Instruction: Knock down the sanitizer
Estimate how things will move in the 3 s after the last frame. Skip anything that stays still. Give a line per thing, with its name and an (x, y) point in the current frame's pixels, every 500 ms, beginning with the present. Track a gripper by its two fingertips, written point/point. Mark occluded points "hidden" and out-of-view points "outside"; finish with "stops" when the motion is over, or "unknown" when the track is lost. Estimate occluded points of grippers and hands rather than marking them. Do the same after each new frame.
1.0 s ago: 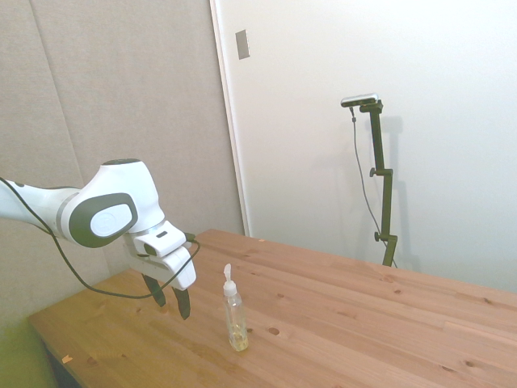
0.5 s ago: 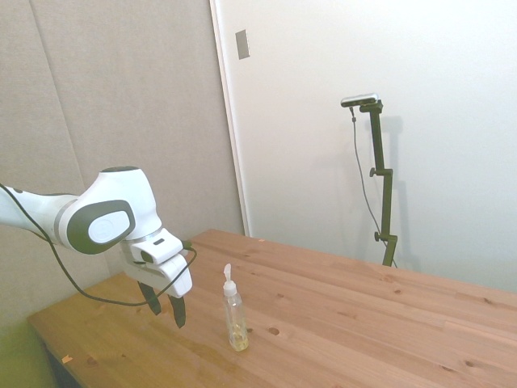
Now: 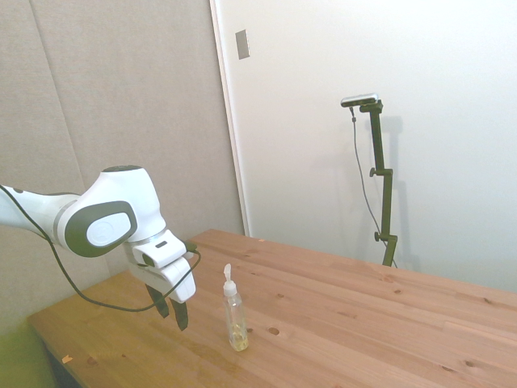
clear sanitizer pump bottle: (235, 314) (235, 314) (235, 314) (253, 316) (274, 317) (279, 318) (279, 318)
gripper: (186, 324)/(166, 310) (198, 311)/(188, 303) (212, 310)/(211, 309) (232, 310)/(232, 310) (266, 295)/(266, 295) (279, 290)/(279, 290) (240, 289)/(240, 289)

